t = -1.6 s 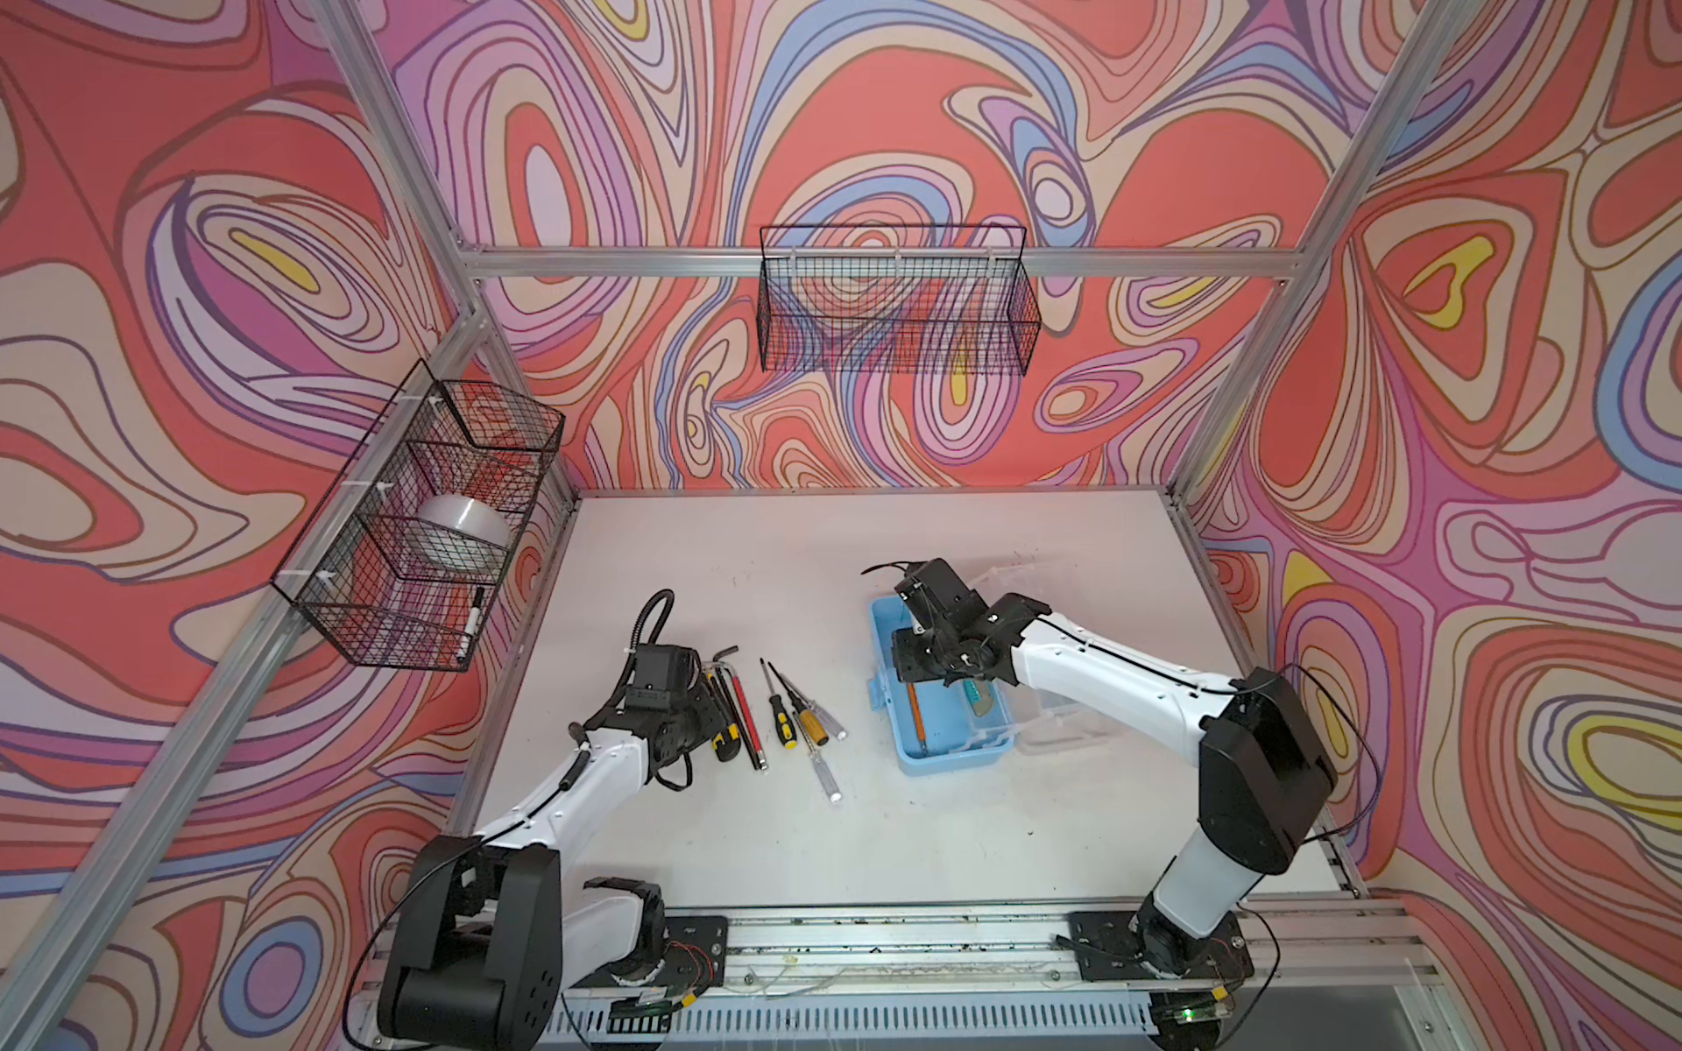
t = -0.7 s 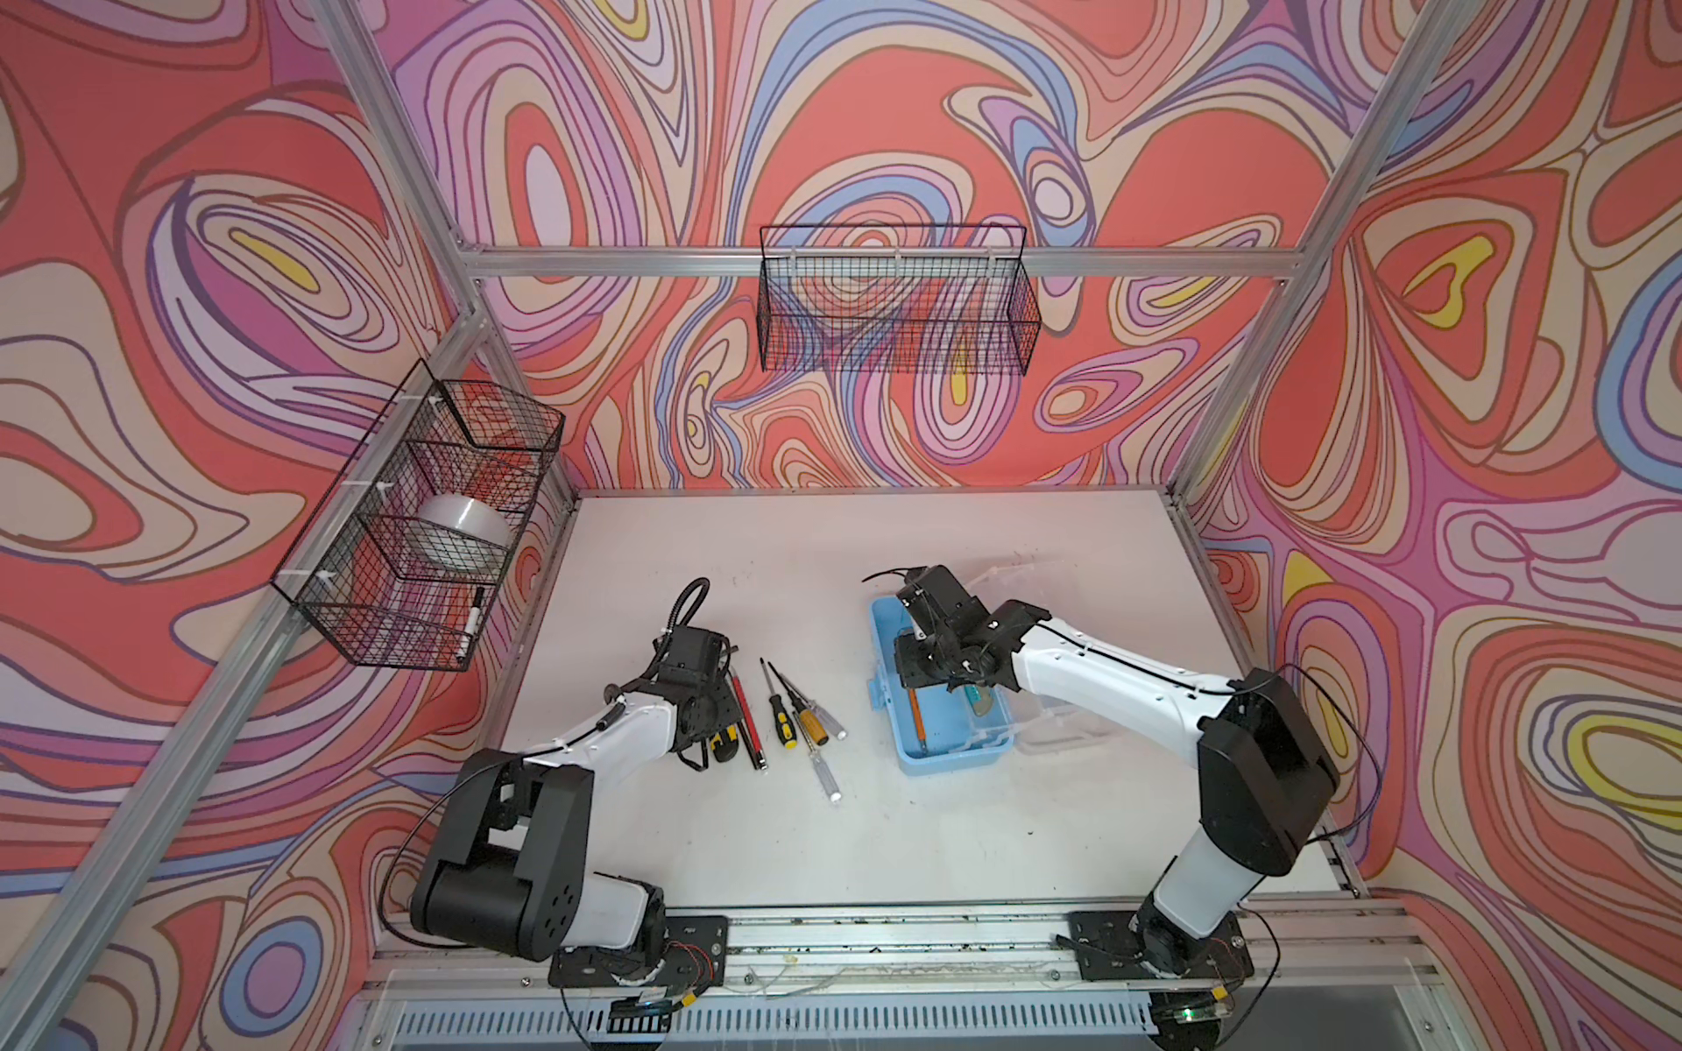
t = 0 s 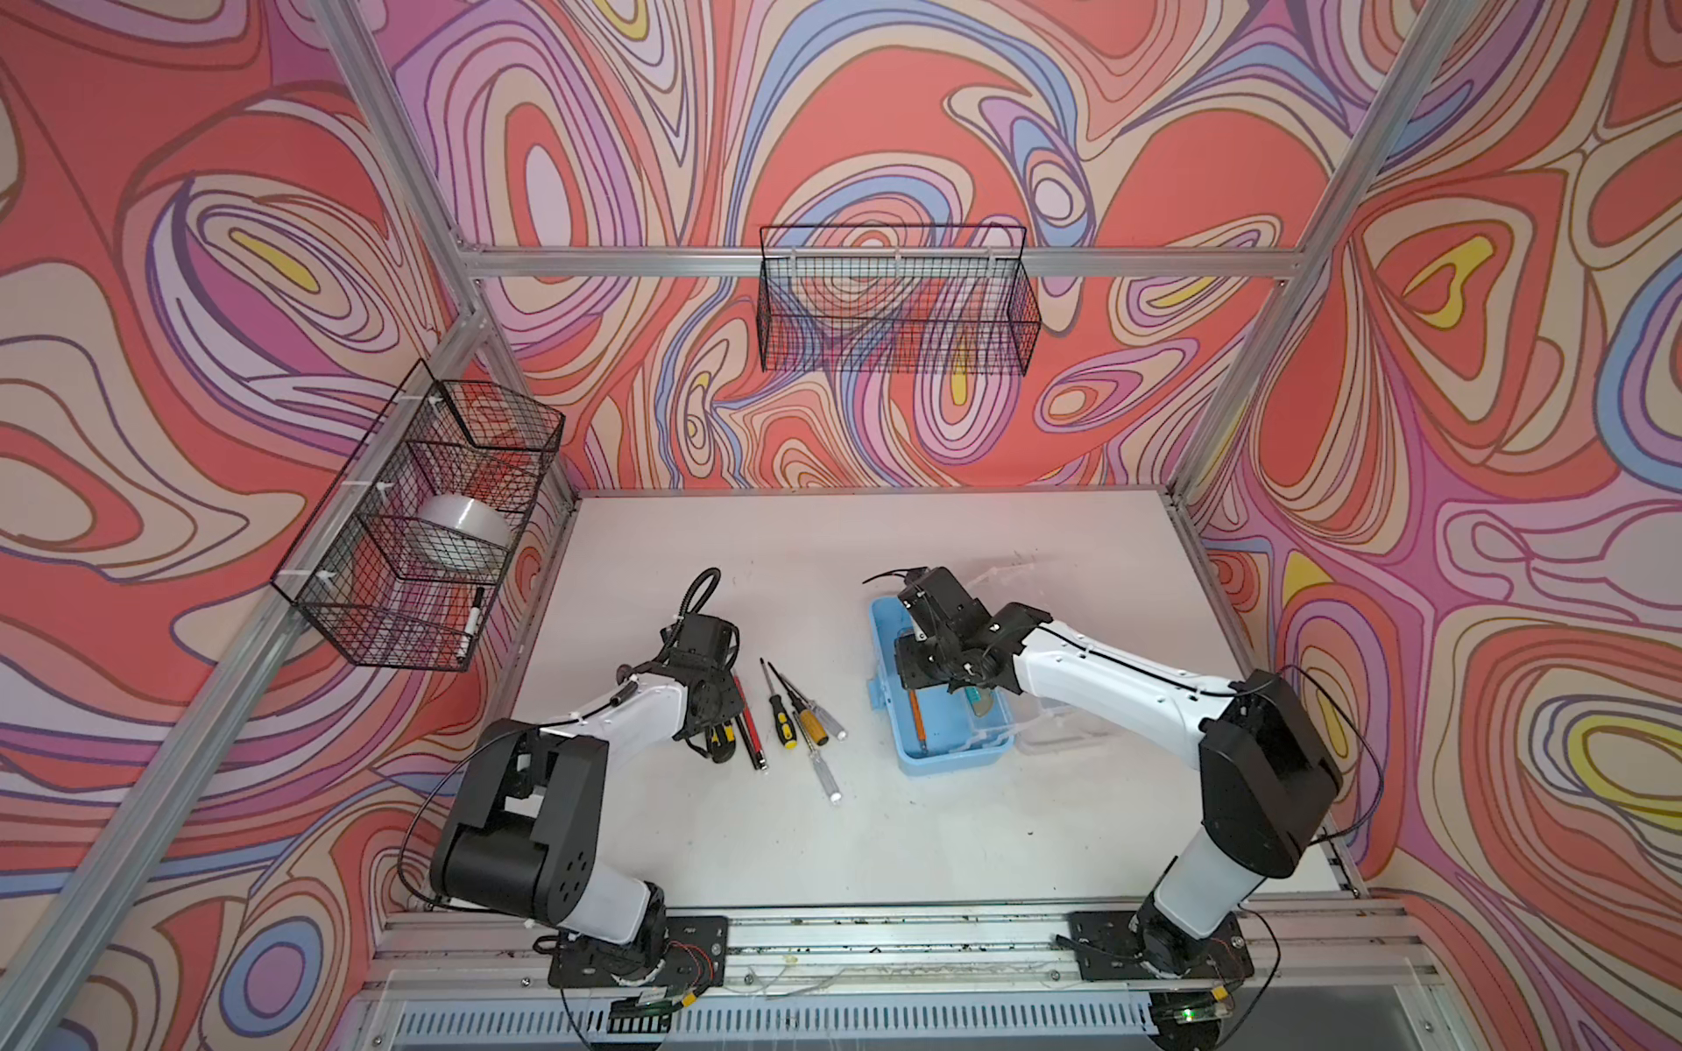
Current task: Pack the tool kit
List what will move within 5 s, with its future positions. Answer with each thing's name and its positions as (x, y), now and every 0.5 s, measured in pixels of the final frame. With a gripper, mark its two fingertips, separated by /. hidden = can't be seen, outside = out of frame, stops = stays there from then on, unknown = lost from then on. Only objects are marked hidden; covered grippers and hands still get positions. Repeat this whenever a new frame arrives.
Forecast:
yellow and black utility knife: (712, 720) (737, 712) (761, 705) (829, 681) (962, 660) (1000, 666) (1010, 666) stops
robot's left gripper: (700, 713)/(725, 701) (703, 711)/(722, 703) (710, 701)/(728, 693) (828, 649)/(848, 645) (967, 630)/(987, 628) (985, 649)/(1009, 643) (969, 636)/(1014, 626) (736, 689)/(785, 671) (673, 763)/(710, 729) stops
robot's right gripper: (903, 662)/(916, 660) (911, 650)/(924, 648) (922, 644)/(935, 642) (987, 592)/(1001, 591) (1023, 589)/(1038, 589) (1029, 604)/(1045, 604) (1012, 608)/(1028, 607) (868, 650)/(880, 646) (755, 668)/(764, 665) (741, 689)/(752, 685) (741, 699)/(752, 694)

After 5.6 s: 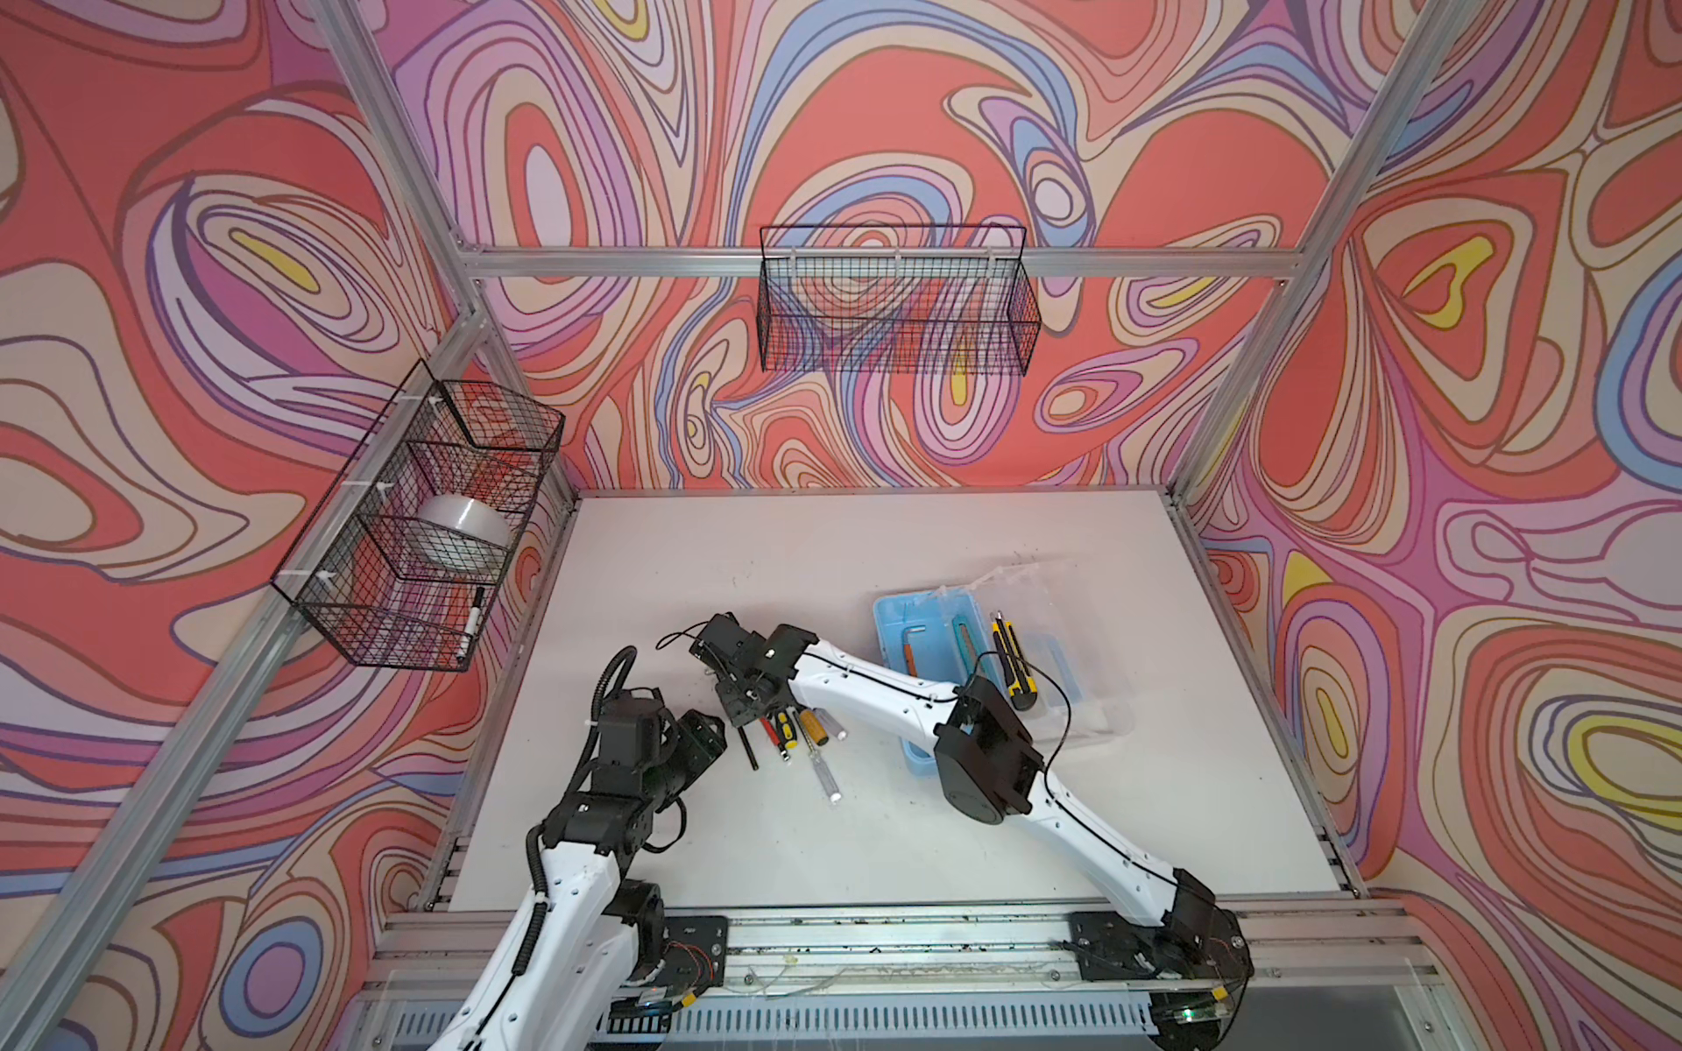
red hex key: (754, 707) (754, 705) (765, 703) (794, 675) (894, 675) (926, 688) stops
robot's right gripper: (747, 699)/(754, 695) (747, 698)/(750, 696) (753, 706)/(756, 705) (788, 670)/(791, 669) (909, 650)/(912, 650) (921, 677)/(924, 677) (911, 656)/(934, 656) (775, 672)/(784, 667) (718, 700)/(734, 689) stops

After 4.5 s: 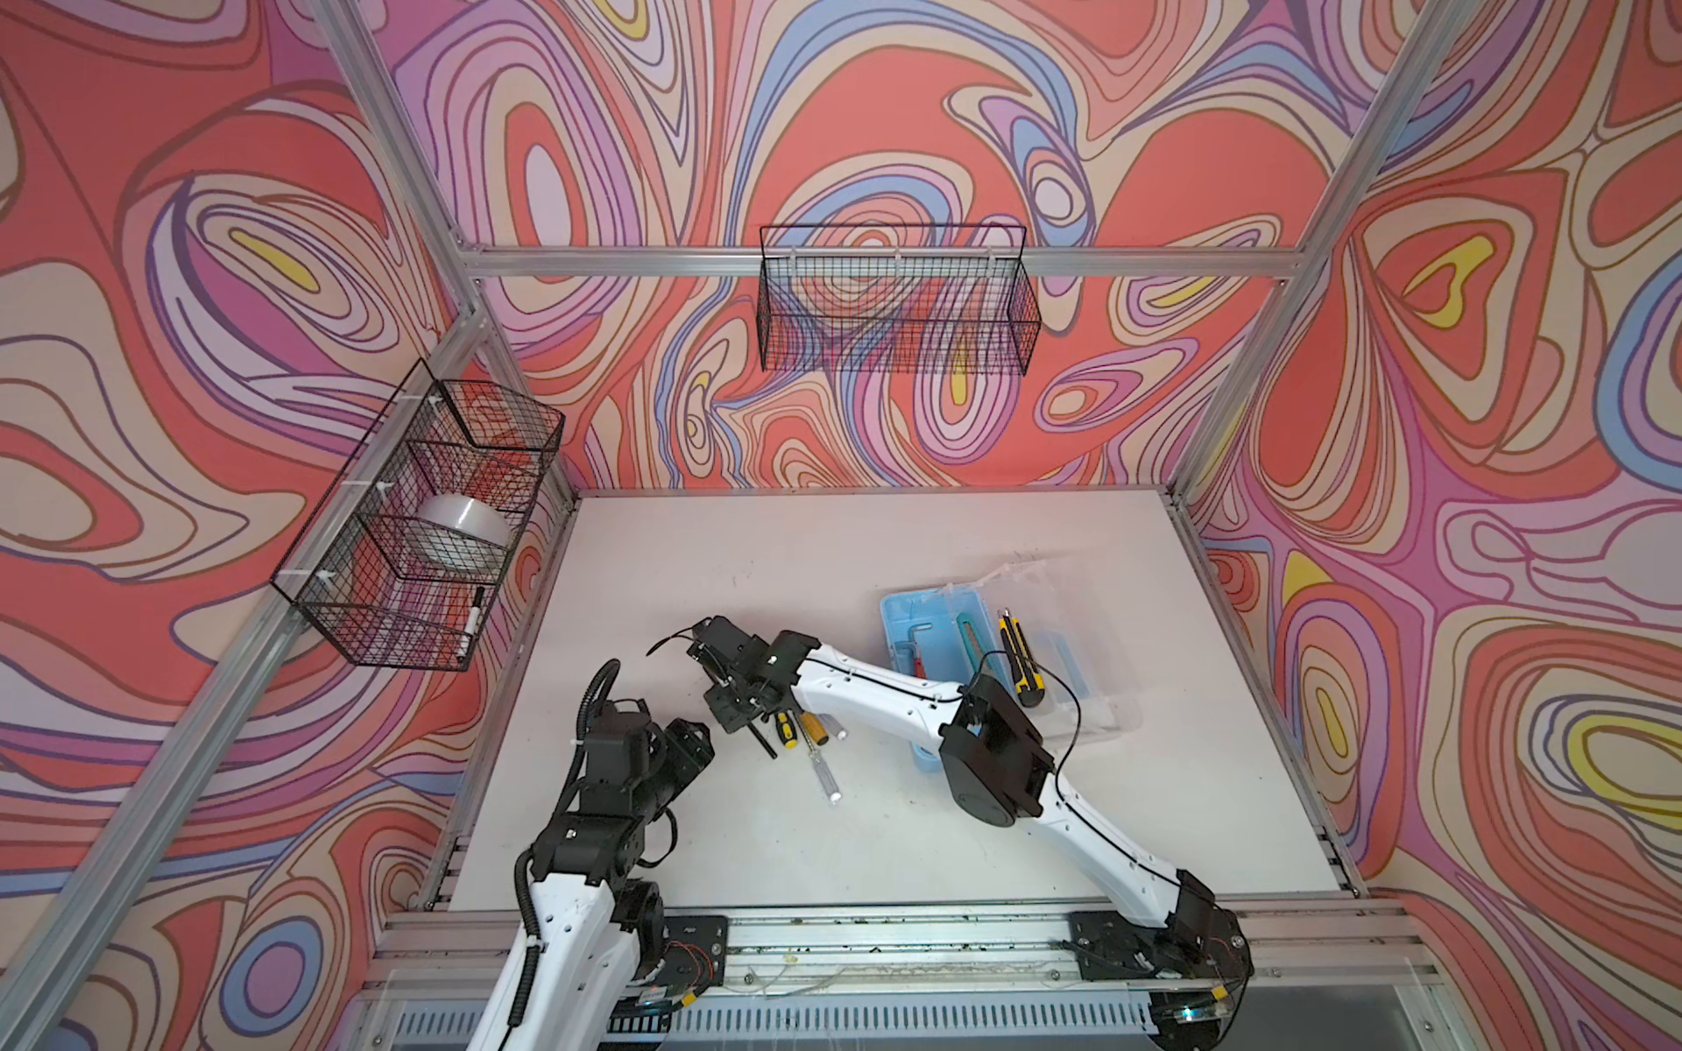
black hex key: (736, 699) (739, 699) (741, 699) (756, 696) (815, 683) (875, 670) (924, 662) (930, 672) (936, 683) stops
robot's left gripper: (670, 765)/(703, 731) (671, 764)/(703, 729) (675, 764)/(707, 730) (679, 761)/(711, 727) (686, 757)/(717, 724) (692, 751)/(724, 720) (735, 714)/(771, 691) (739, 714)/(776, 692) (736, 707)/(773, 686) (732, 723)/(769, 701) (731, 728)/(768, 706)
robot's right gripper: (725, 706)/(739, 696) (729, 707)/(739, 700) (734, 704)/(737, 701) (741, 704)/(743, 703) (749, 698)/(751, 697) (813, 673)/(815, 672) (917, 654)/(918, 654) (923, 680)/(936, 679) (865, 647)/(879, 644) (824, 701)/(837, 694) (824, 718)/(836, 711)

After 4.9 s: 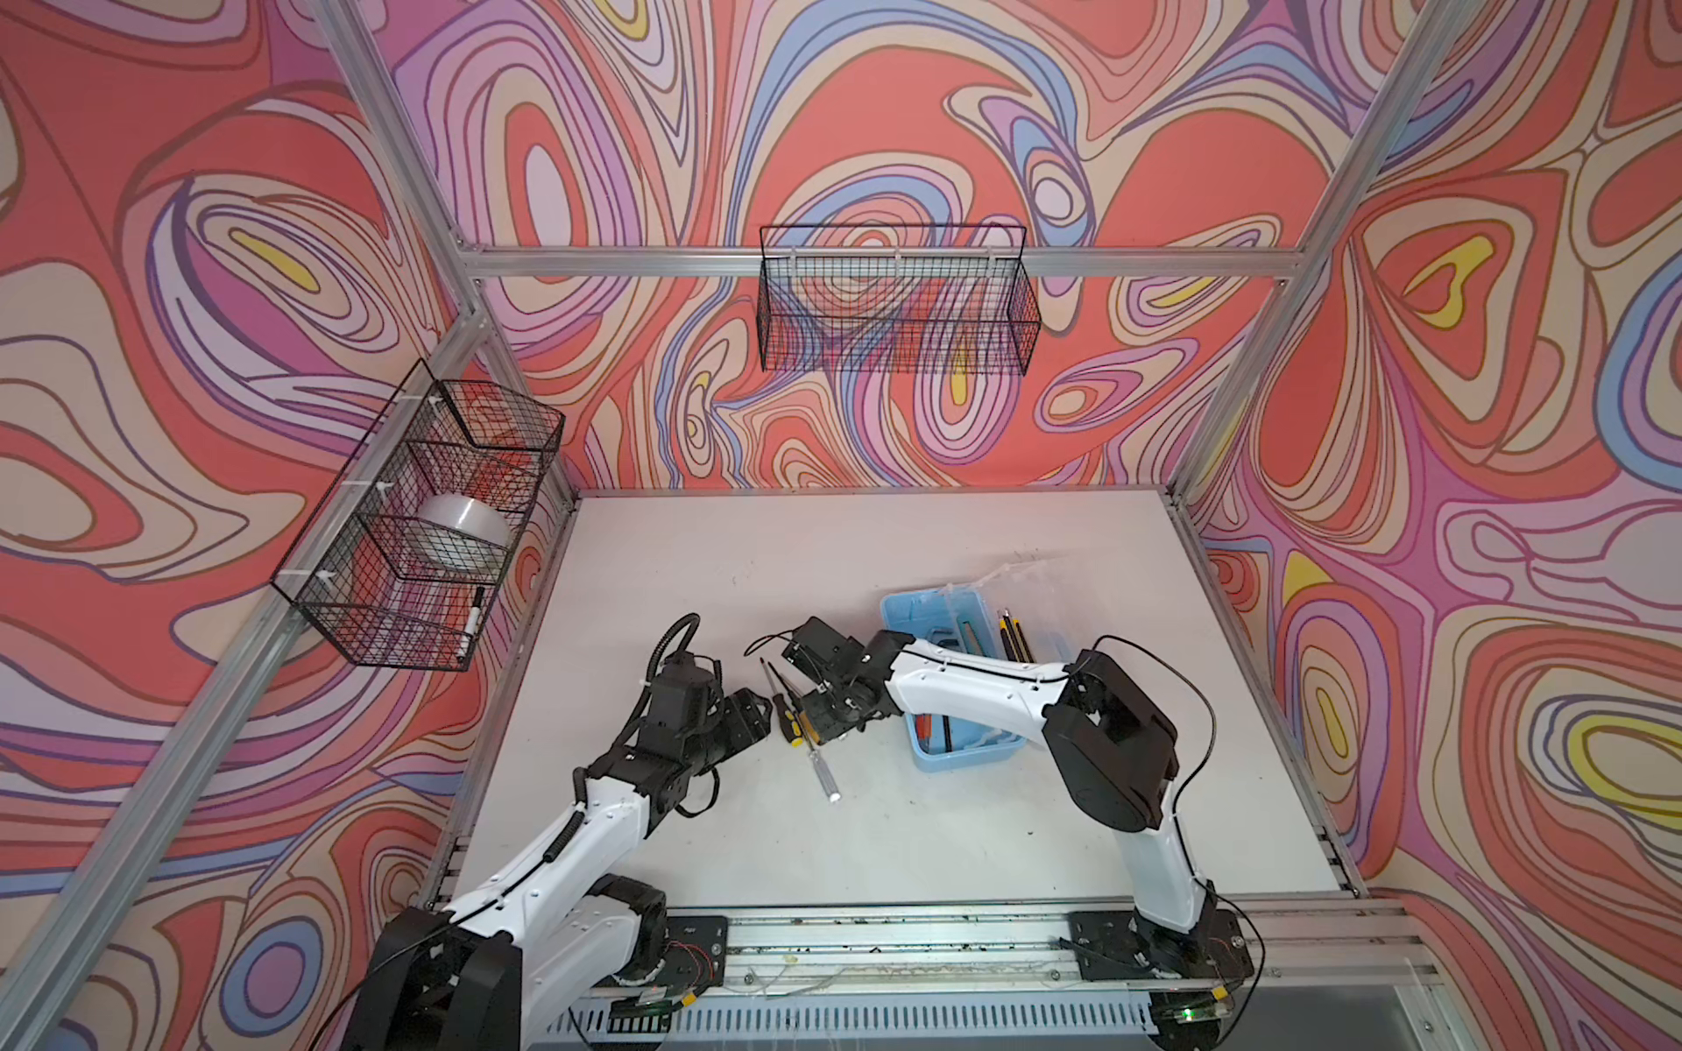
robot's right gripper: (824, 716)/(836, 709) (824, 726)/(836, 719) (824, 722)/(832, 717) (846, 684)/(854, 680) (1022, 638)/(1032, 636) (1050, 647)/(1060, 645) (1047, 658)/(1056, 656) (1024, 665)/(1033, 664) (1024, 636)/(1043, 635) (859, 656)/(882, 648) (807, 705)/(830, 695)

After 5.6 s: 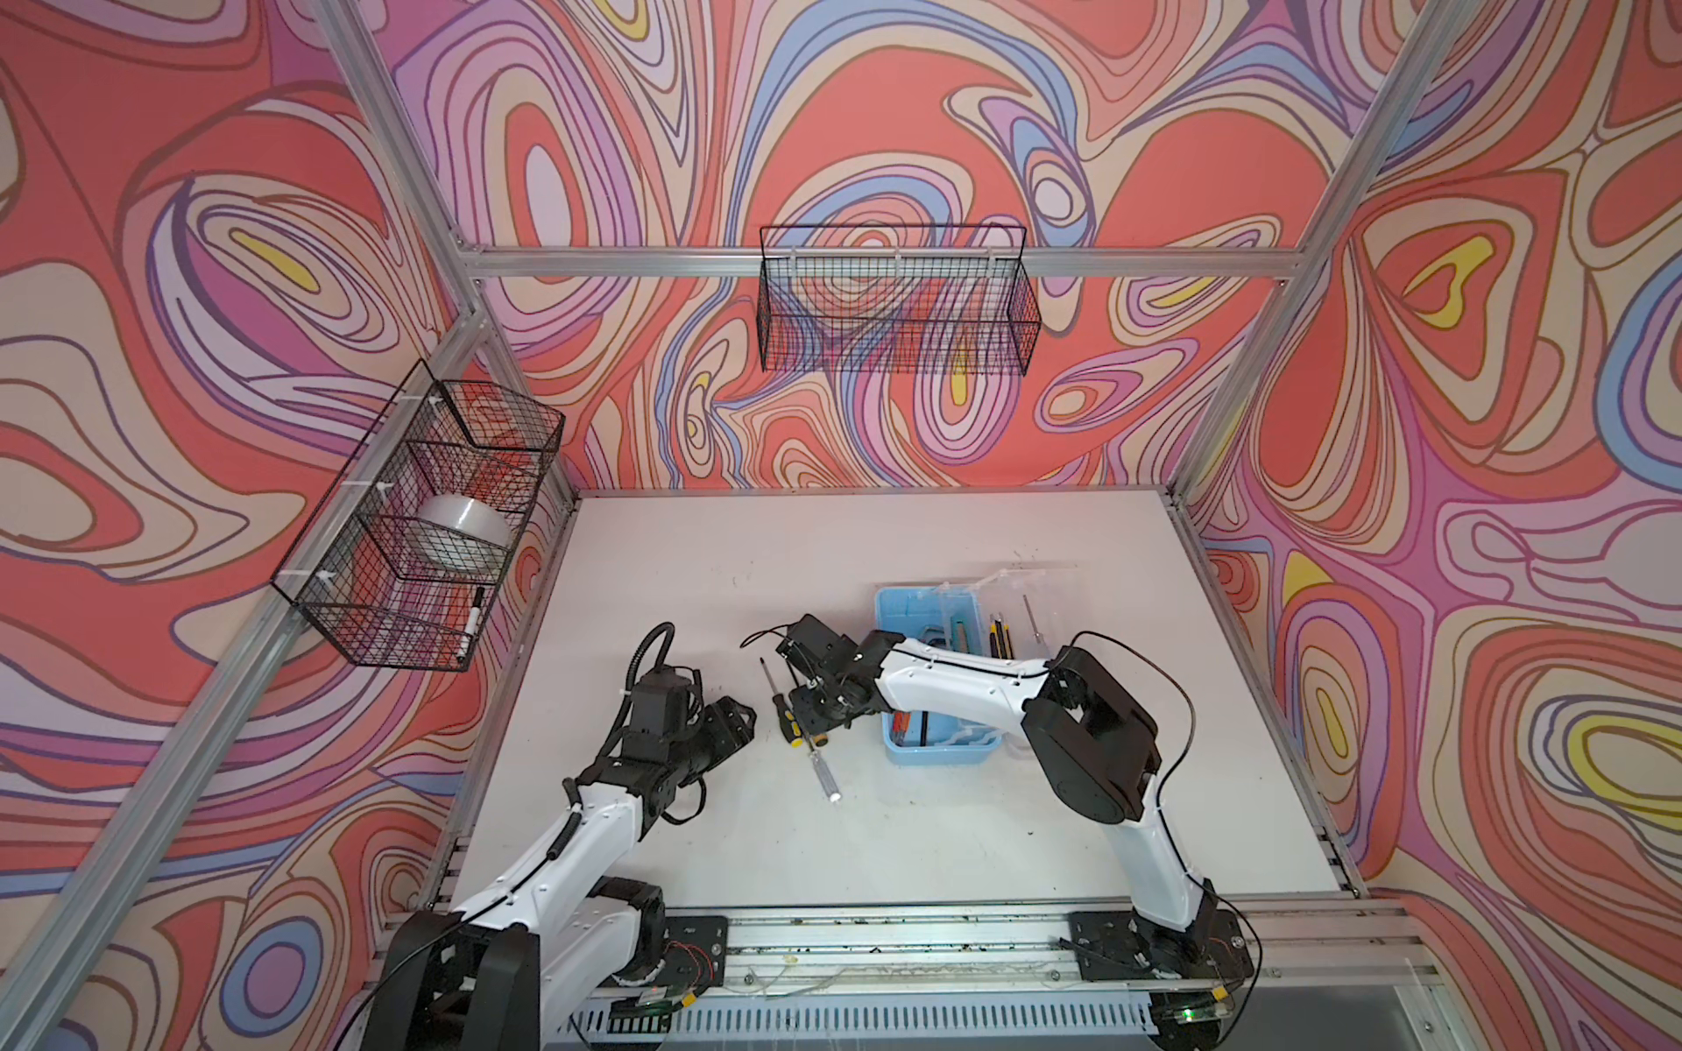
orange-handled screwdriver: (812, 704) hidden hidden hidden hidden hidden hidden (1030, 646) stops
robot's right gripper: (804, 717)/(823, 708) (811, 720)/(821, 715) (819, 713)/(829, 708) (928, 627)/(940, 624) (1038, 637)/(1050, 636) (1027, 651)/(1040, 649) (1022, 647)/(1042, 645) (946, 625)/(971, 619) (807, 707)/(828, 696) (777, 737)/(799, 723) (770, 729)/(790, 718)

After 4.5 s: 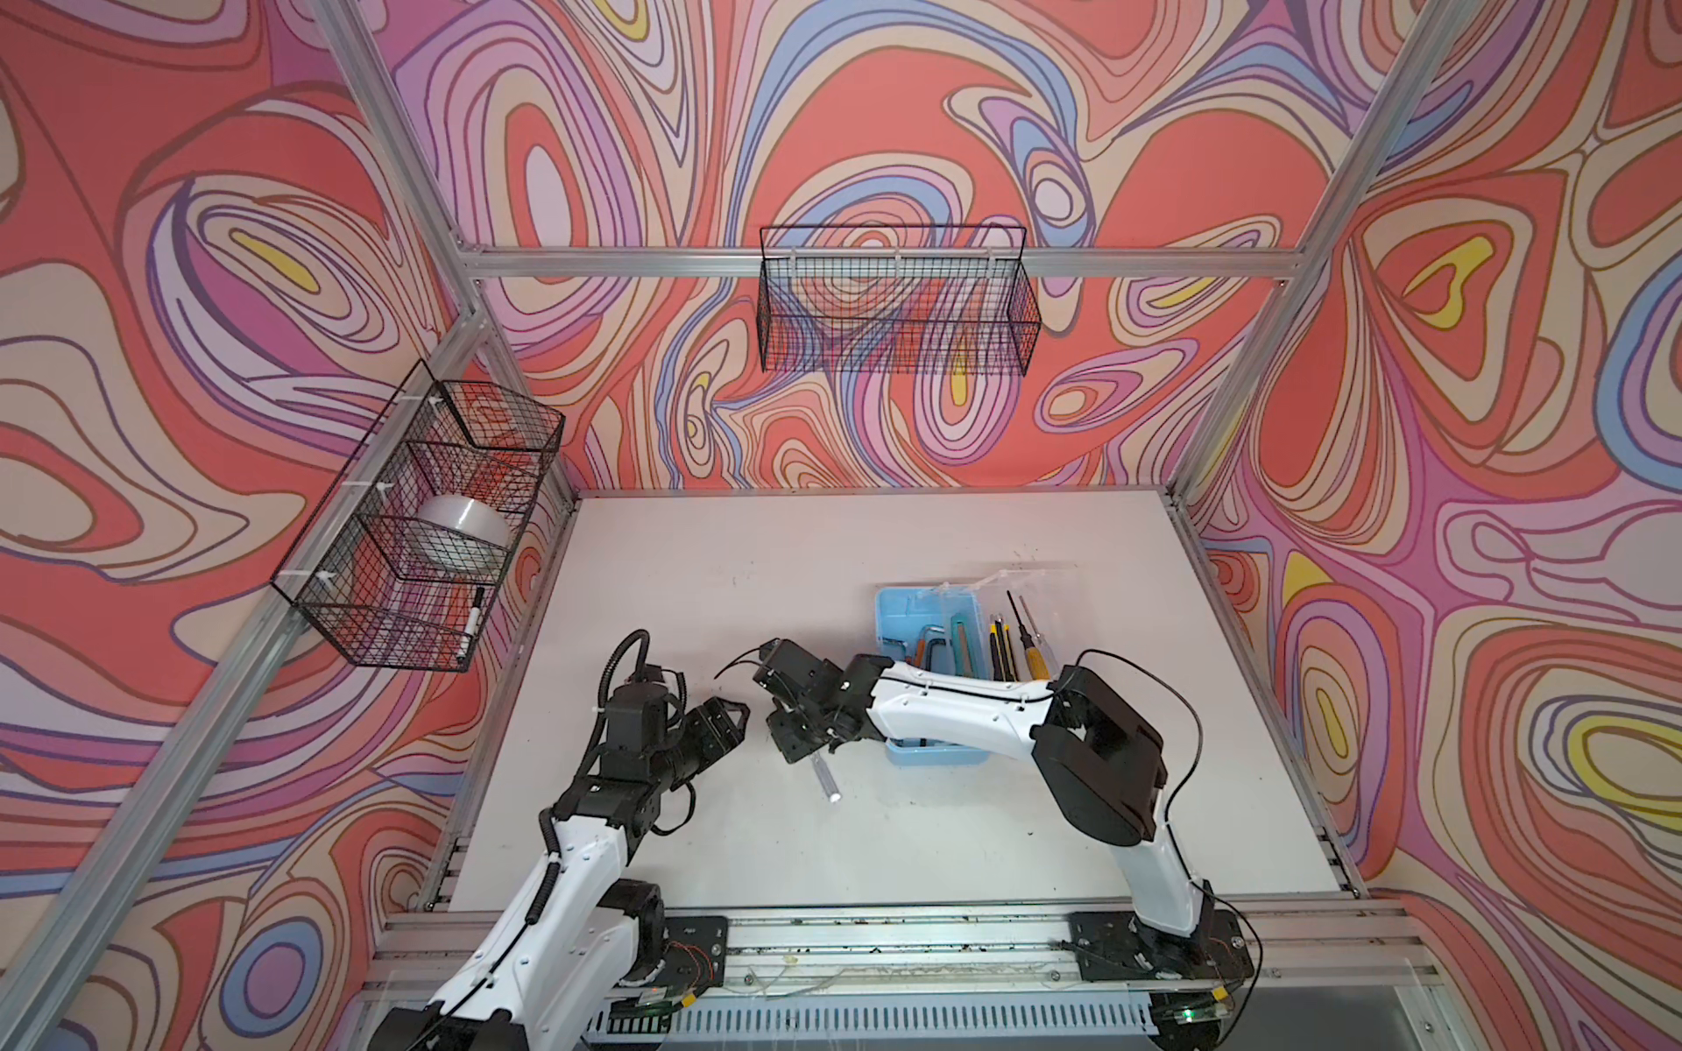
robot's right gripper: (779, 738)/(802, 724) (770, 729)/(789, 718) (779, 727)/(790, 720) (800, 709)/(812, 702) (1037, 610)/(1053, 609) (1079, 657)/(1095, 656) (1075, 663)/(1091, 662) (1072, 658)/(1100, 656) (956, 625)/(983, 624) (826, 692)/(848, 693) (798, 750)/(816, 750)

